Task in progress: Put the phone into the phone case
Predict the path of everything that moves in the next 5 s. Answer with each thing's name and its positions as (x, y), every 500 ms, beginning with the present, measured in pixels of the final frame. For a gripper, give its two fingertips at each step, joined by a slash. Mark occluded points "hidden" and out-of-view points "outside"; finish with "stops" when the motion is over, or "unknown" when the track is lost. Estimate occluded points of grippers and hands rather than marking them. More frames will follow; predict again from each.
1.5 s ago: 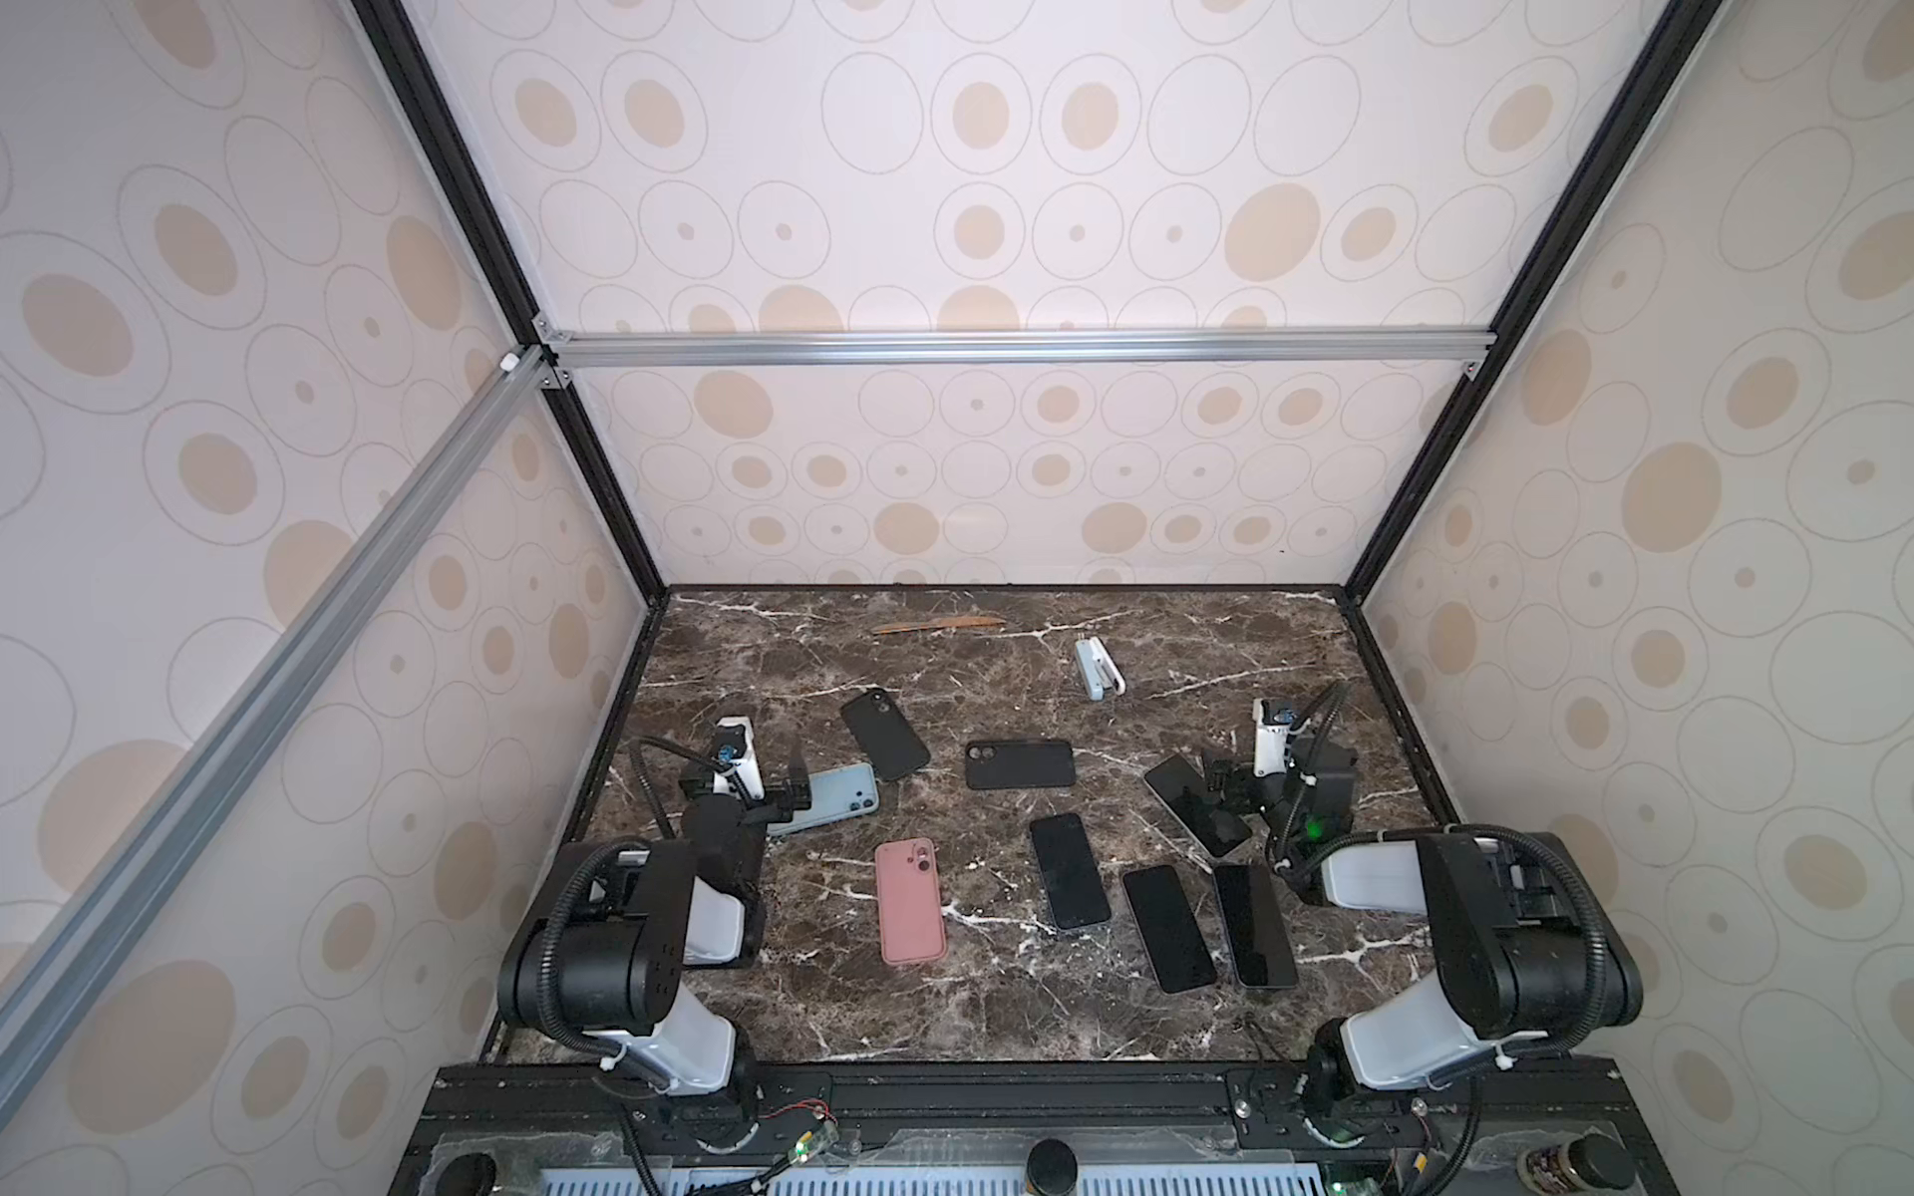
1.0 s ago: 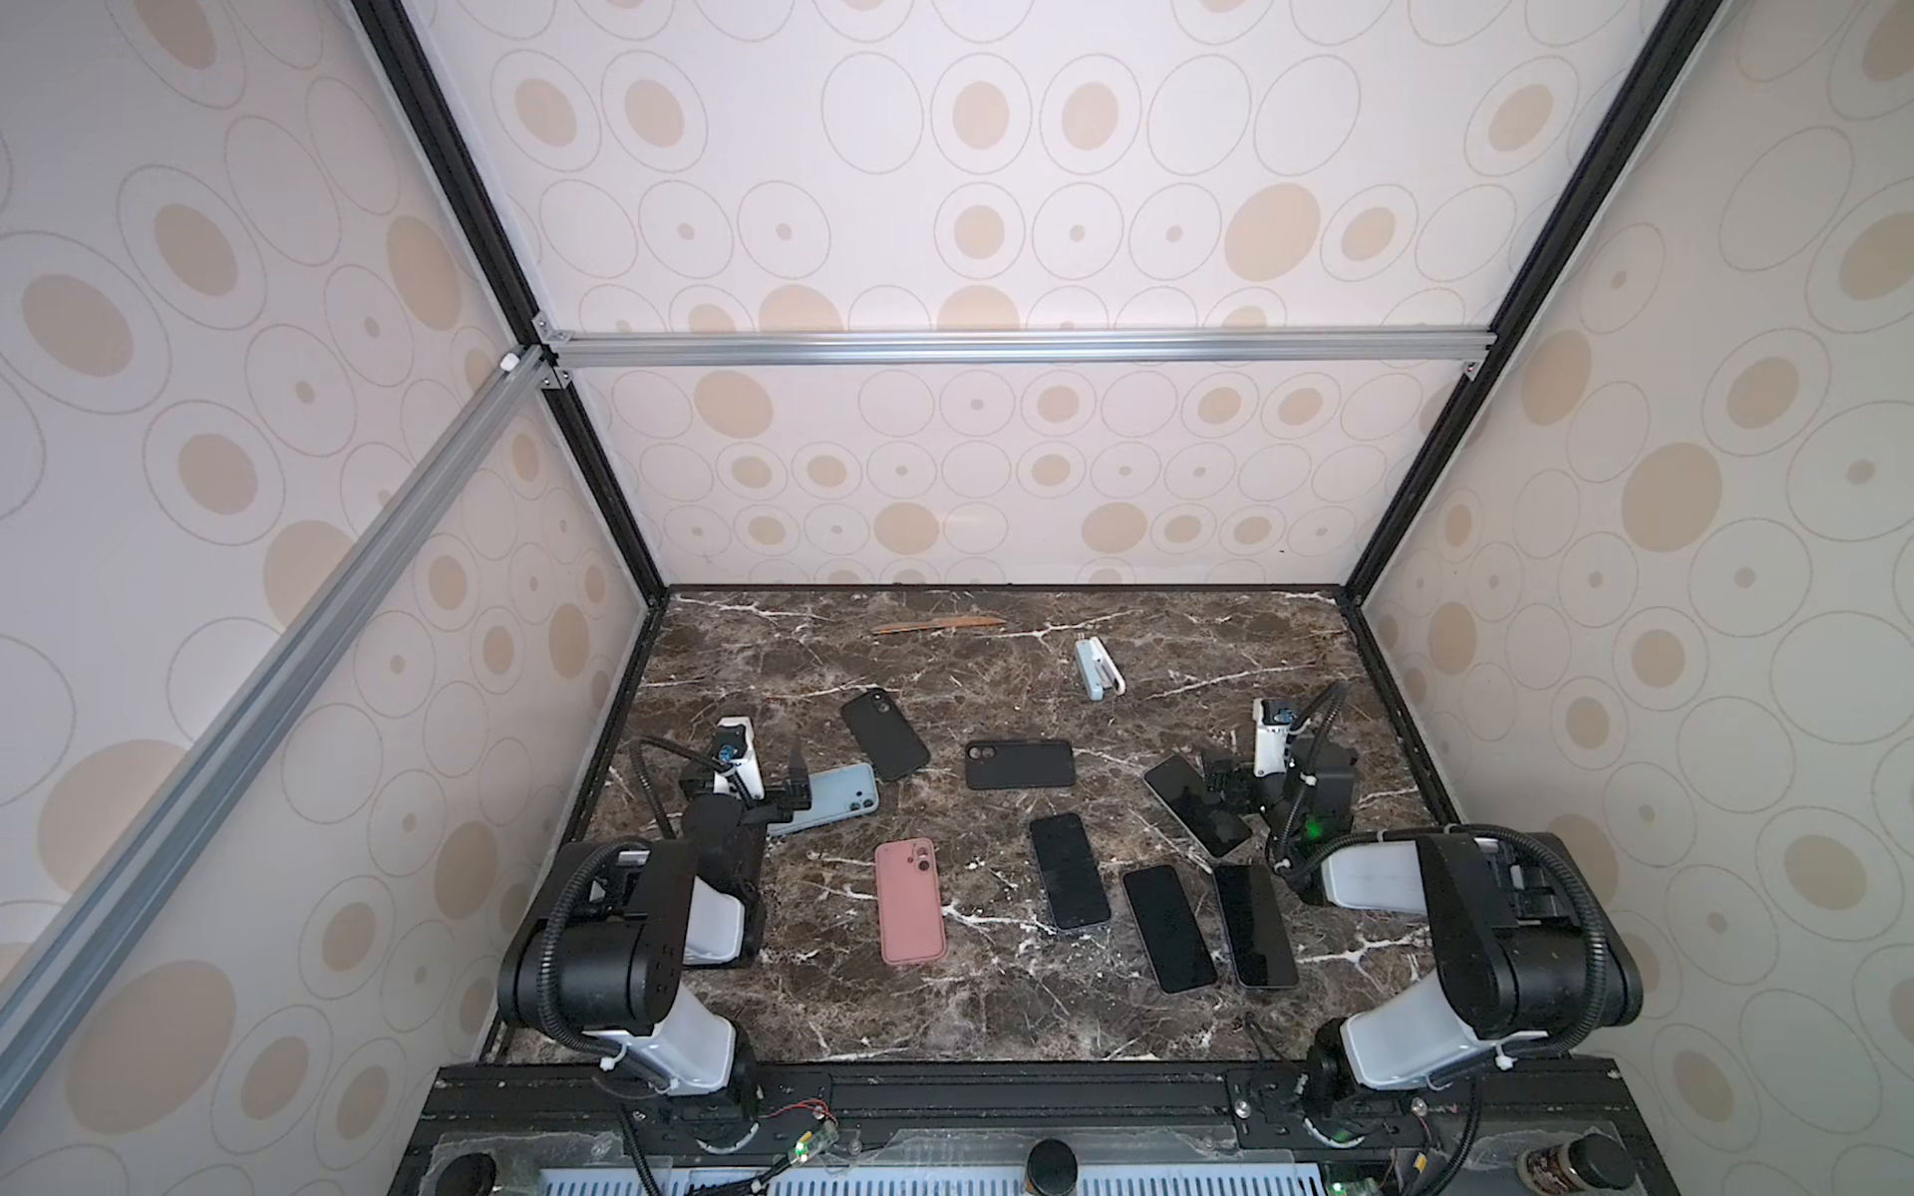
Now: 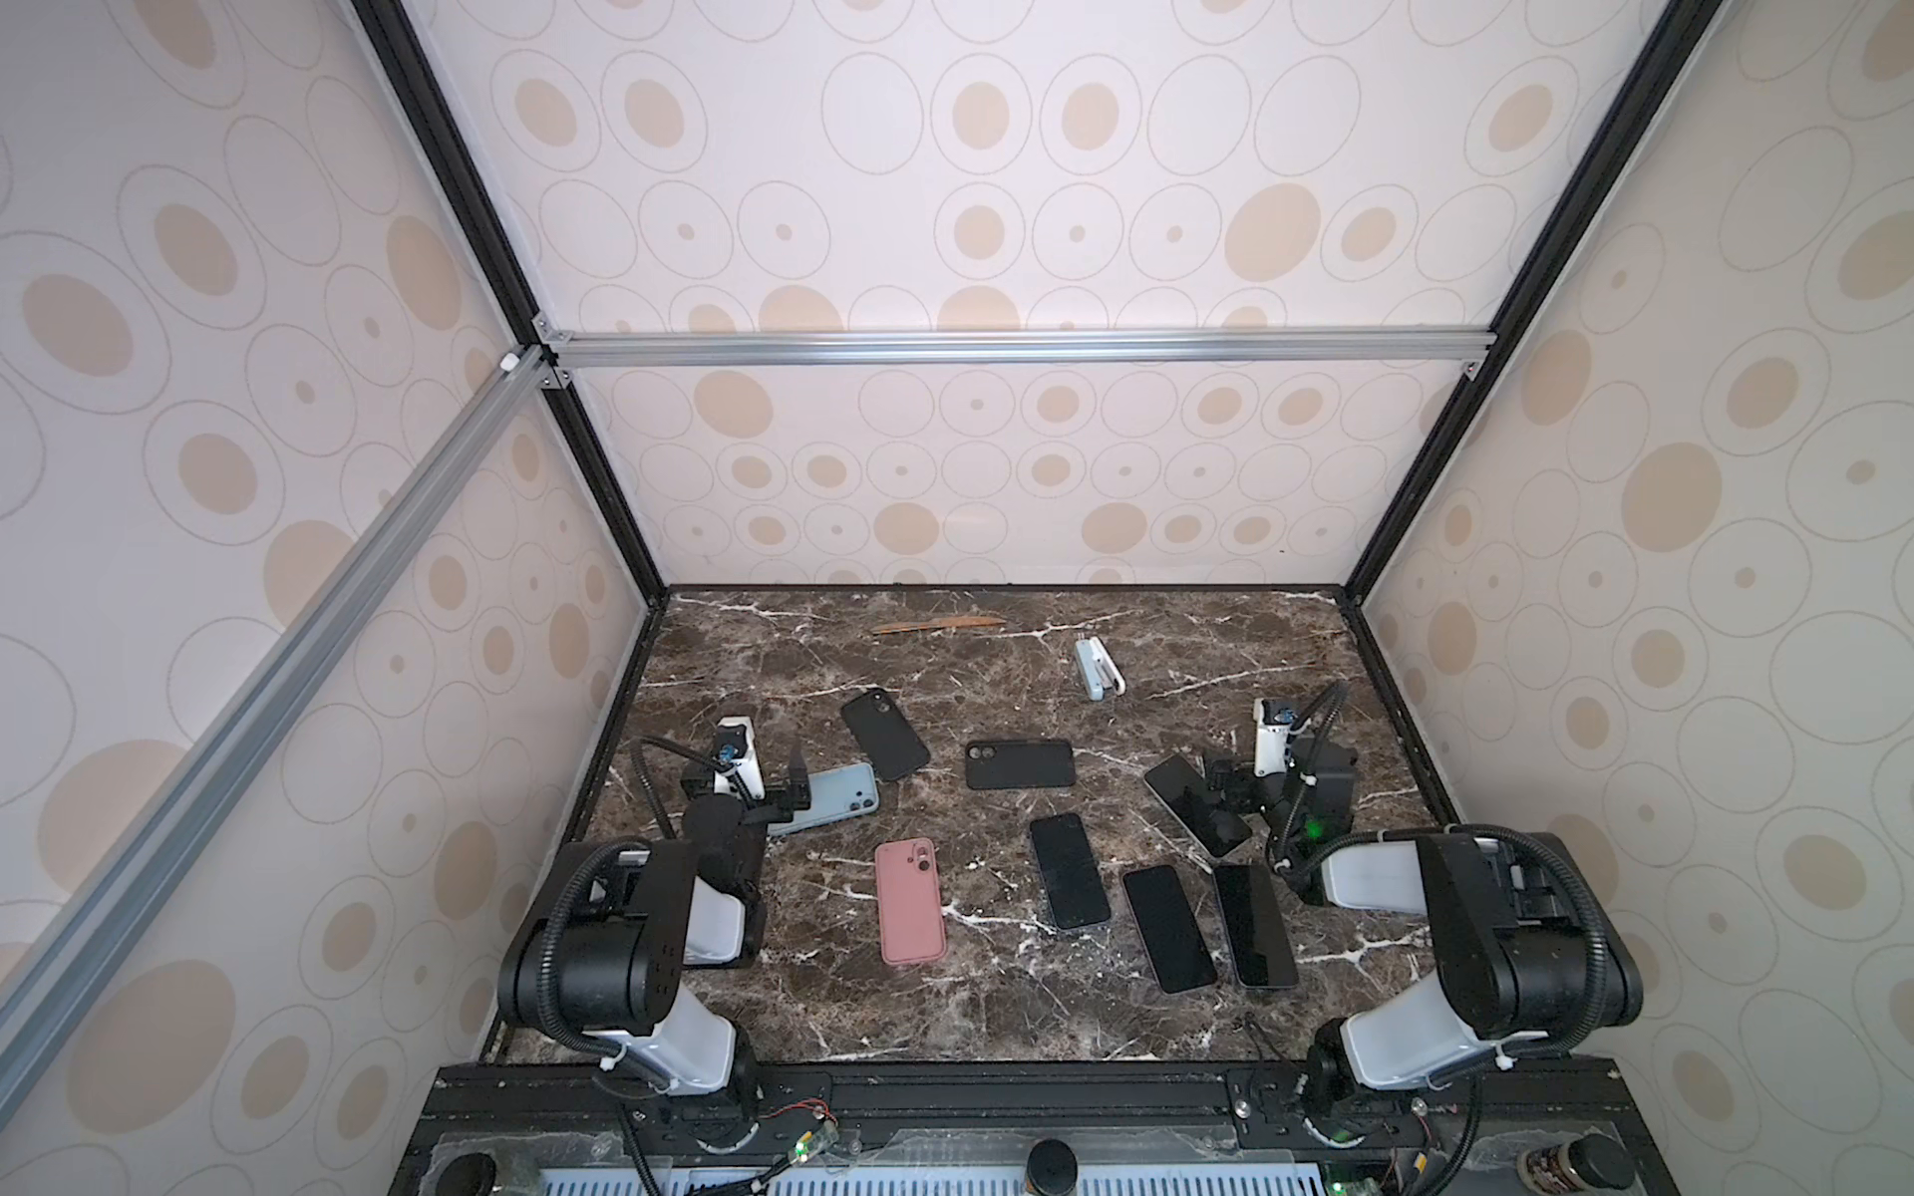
blue-edged black phone: (1068, 870) (1068, 870) (1068, 870) (1068, 870) (1068, 870) (1068, 870) (1068, 870) (1070, 870) (1068, 859) (1063, 844) (1057, 829)
robot's left gripper: (722, 741)/(795, 738) (687, 670)/(767, 664) (901, 654)/(960, 719) (950, 715)/(996, 783) (895, 677)/(961, 734) (878, 669)/(949, 723) (876, 669)/(947, 723) (865, 666)/(939, 718) (871, 648)/(946, 690) (940, 655)/(995, 679) (993, 696)/(1031, 704)
robot's right gripper: (1208, 750)/(1276, 747) (1232, 669)/(1291, 681) (1165, 786)/(1219, 792) (1133, 890)/(1189, 889) (1051, 891)/(1113, 876) (1049, 904)/(1111, 888) (1047, 898)/(1101, 884) (1059, 901)/(1108, 887) (1055, 881)/(1103, 863) (1057, 857)/(1104, 836) (1051, 836)/(1095, 808)

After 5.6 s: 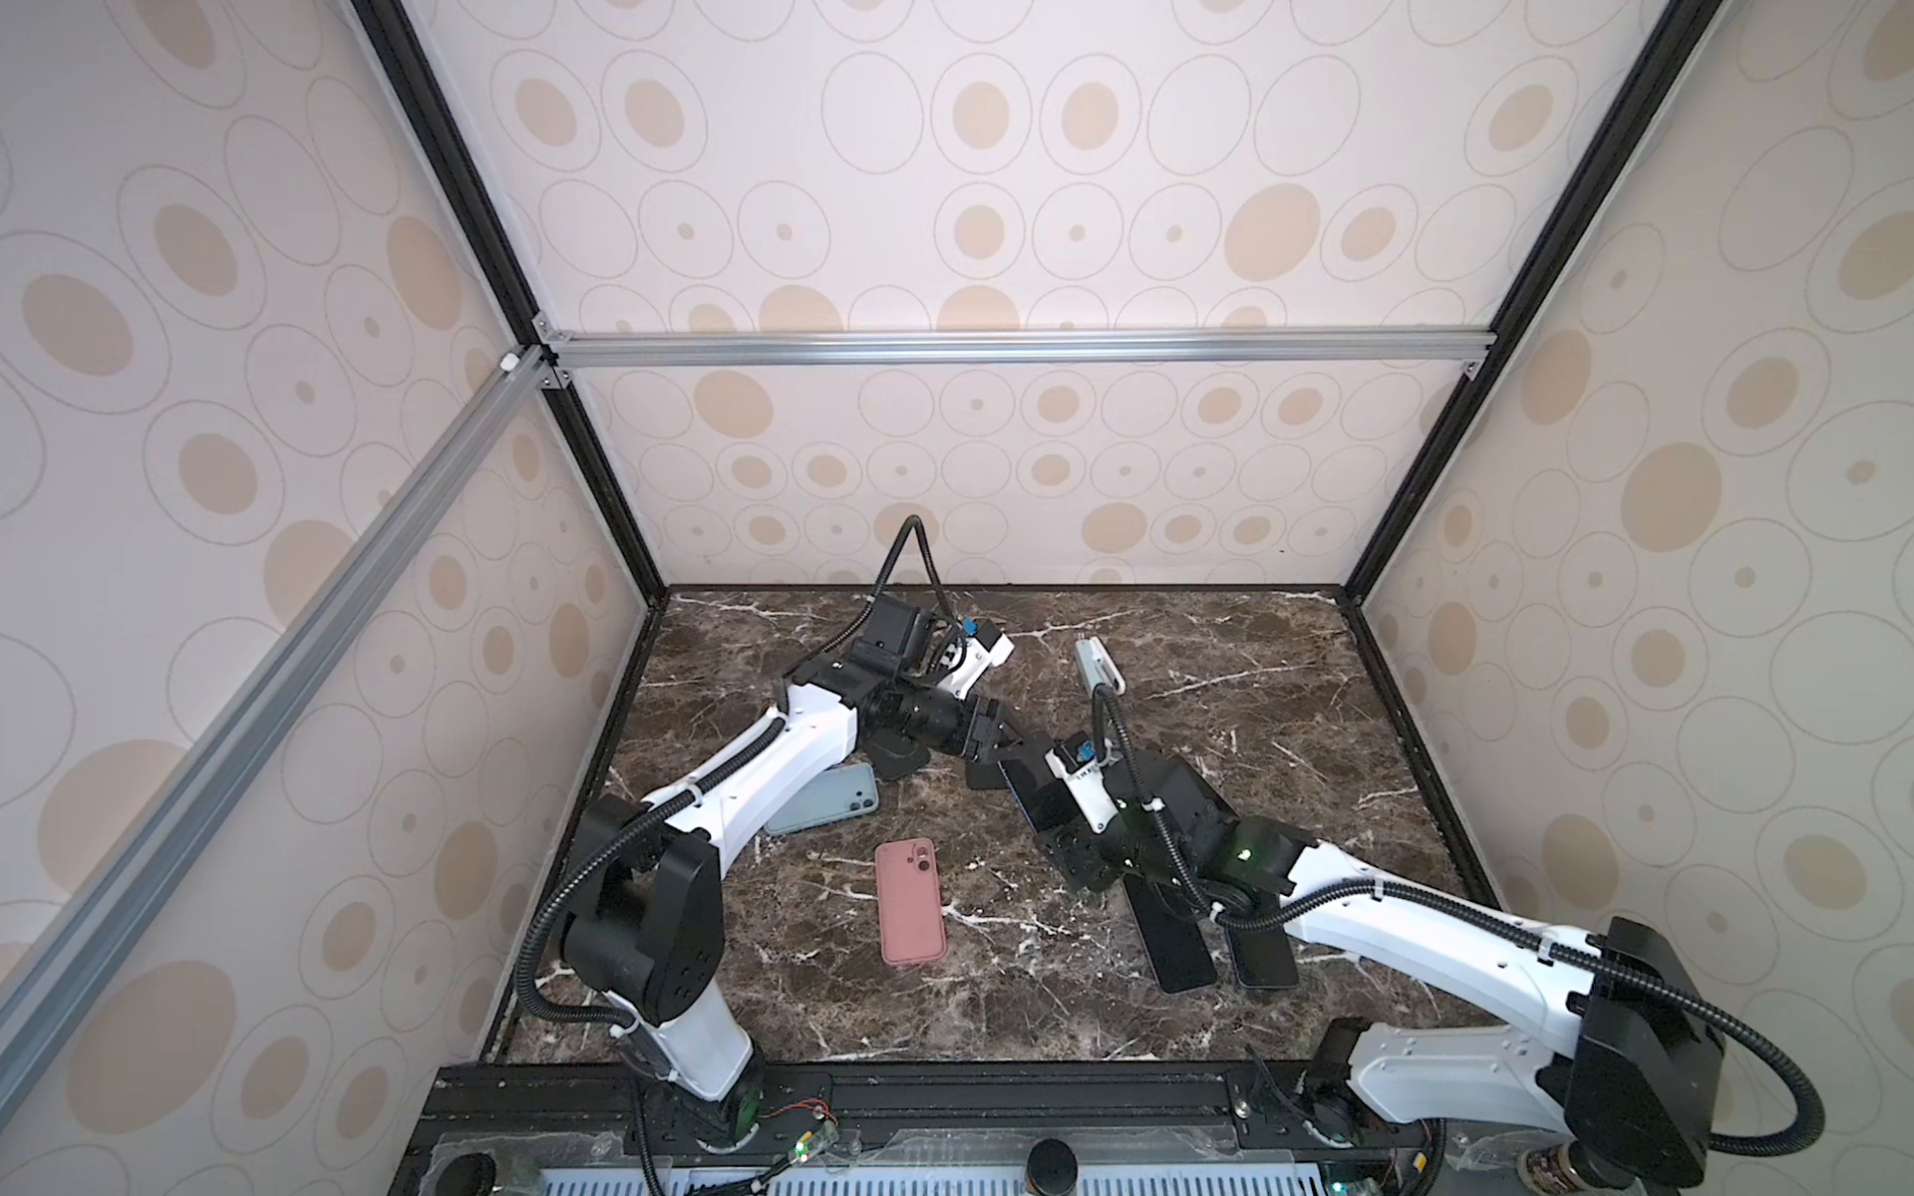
blue-edged black phone: (1050, 810) (1049, 791) (1032, 667) (1020, 535) (1018, 535) (1017, 535) (1010, 547) (1010, 558) (1018, 569) stops
robot's left gripper: (1012, 741)/(1034, 744) (1033, 753)/(1035, 753) (994, 618)/(996, 619) (972, 532)/(974, 533) (972, 542)/(972, 544) (949, 537)/(949, 539) (938, 549)/(938, 551) (935, 557)/(934, 560) stops
robot's right gripper: (1041, 833)/(1082, 801) (1041, 831)/(1084, 798) (1035, 683)/(1109, 647) (1191, 546)/(1218, 550) (1143, 543)/(1145, 542) (1118, 539)/(1118, 528) (1116, 550)/(1113, 531) (1120, 565)/(1114, 538) (1136, 576)/(1133, 547) (1095, 576)/(1091, 559) (1079, 571)/(1079, 568)

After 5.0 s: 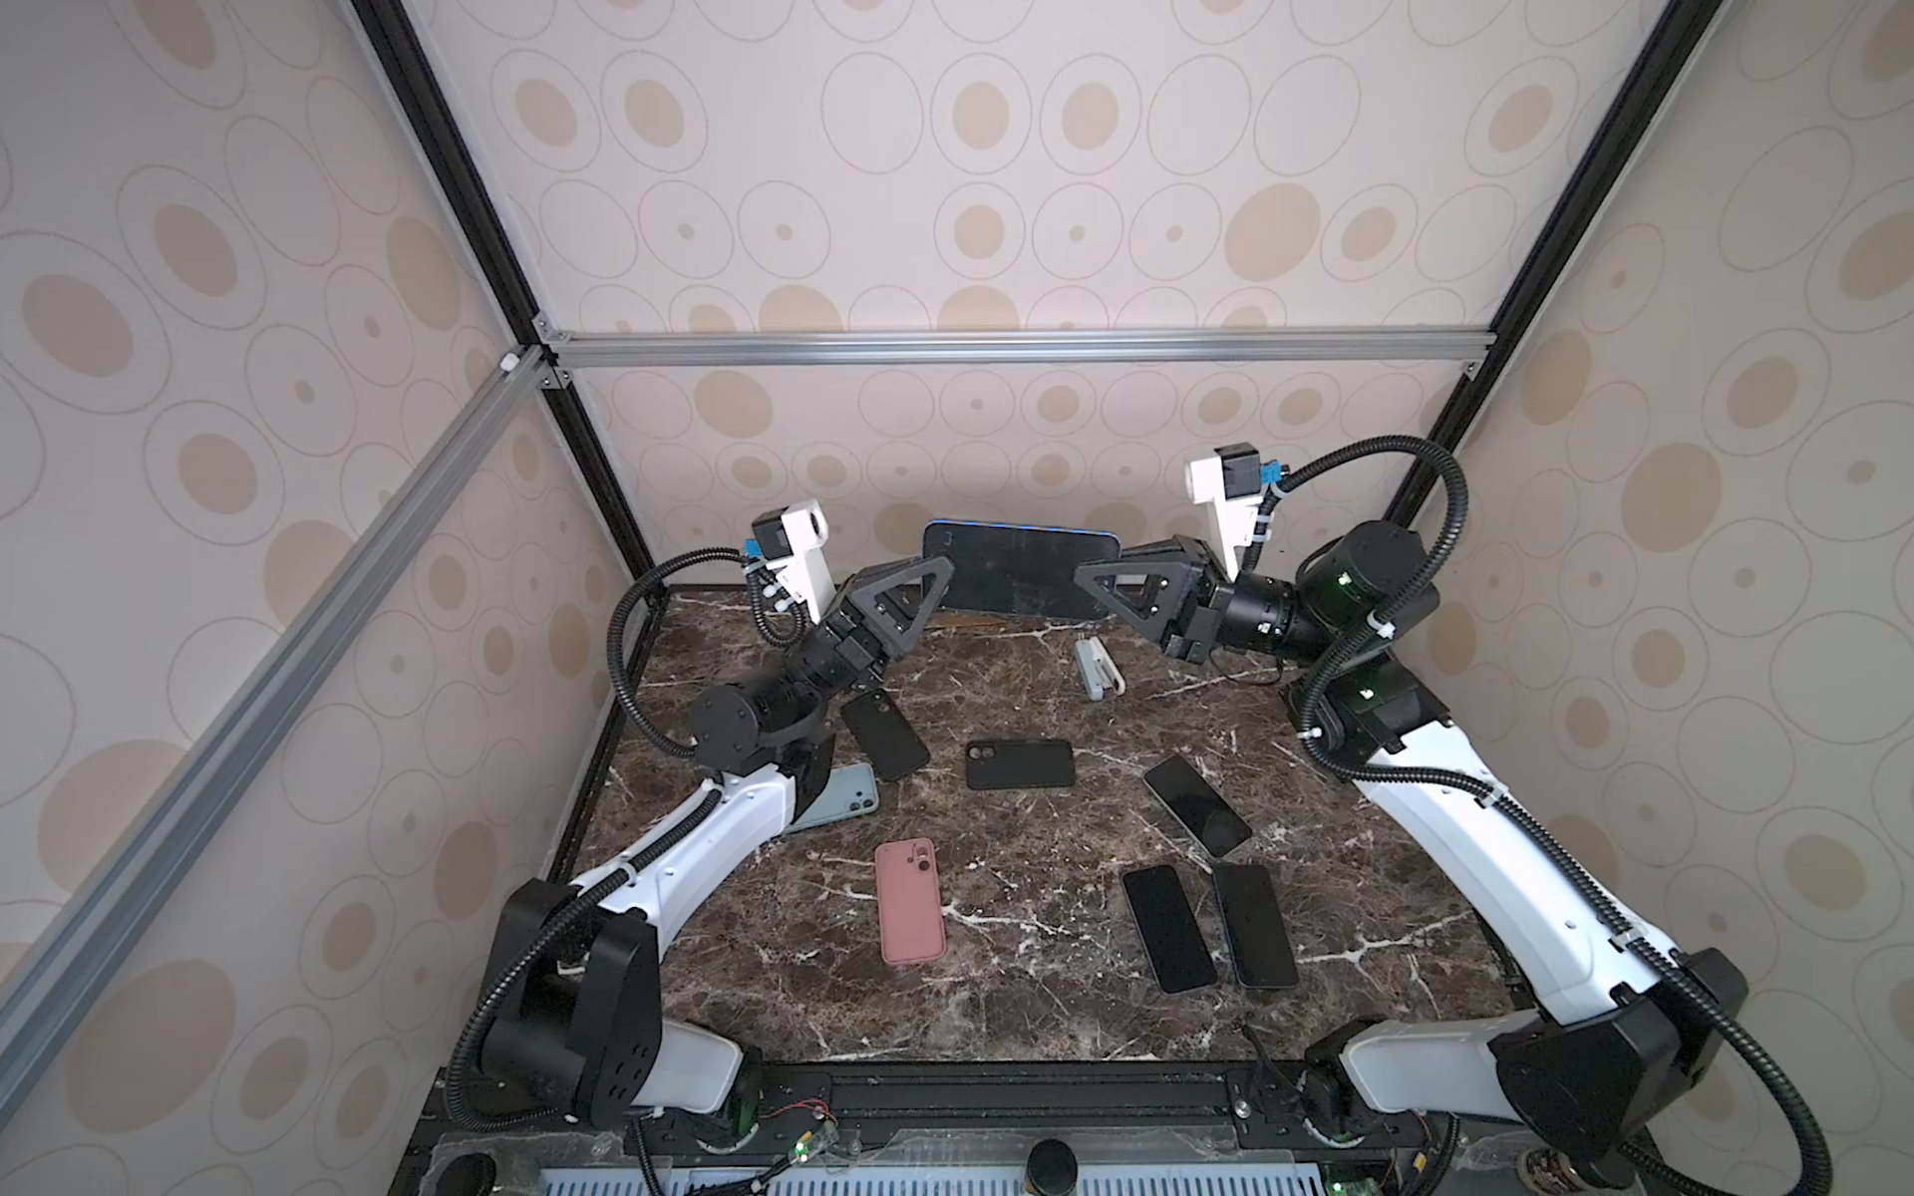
blue-edged black phone: (1023, 568) (1047, 571) (1048, 638) (1047, 696) (1040, 724) (1048, 751) stops
robot's left gripper: (947, 565)/(947, 566) (896, 530)/(915, 540) (886, 639)/(923, 636) (927, 713)/(956, 708) (950, 741)/(976, 735) (968, 752)/(994, 747) (979, 753)/(1000, 748) (977, 754)/(998, 750) (970, 760)/(991, 757) stops
robot's right gripper: (1079, 571)/(1079, 568) (1098, 569)/(1099, 568) (1092, 609)/(1095, 609) (1057, 684)/(1060, 685) (1052, 718)/(1055, 719) (1073, 733)/(1076, 734) stops

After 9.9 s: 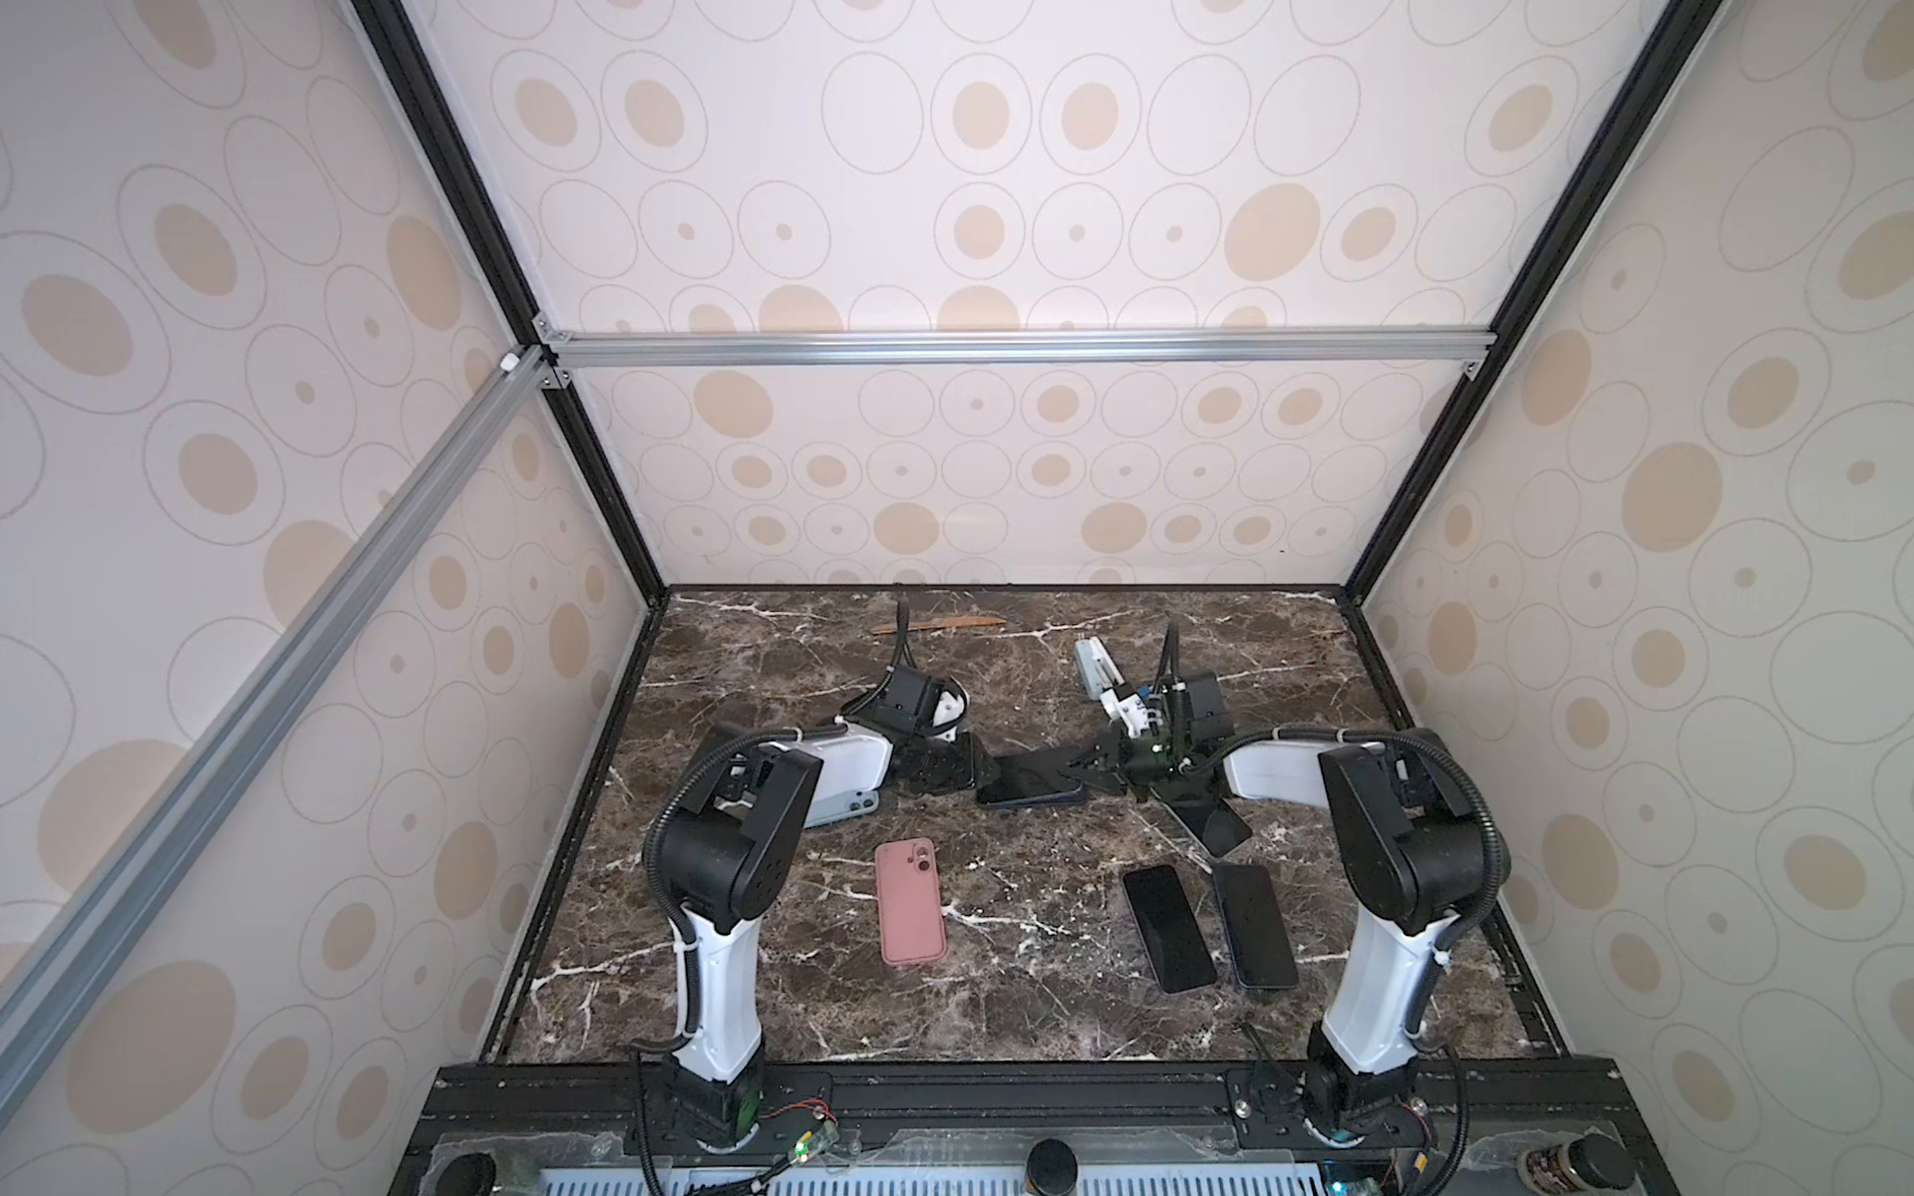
robot's right gripper: (1059, 772)/(1060, 774) (1059, 773)/(1061, 775) (1060, 771)/(1061, 773) (1066, 788)/(1079, 797) (1068, 773)/(1090, 786) (1079, 770)/(1101, 783) (1076, 797)/(1090, 805) (1072, 805)/(1078, 808) (1071, 805)/(1077, 809) (1068, 814)/(1076, 817) (1062, 826)/(1071, 829)

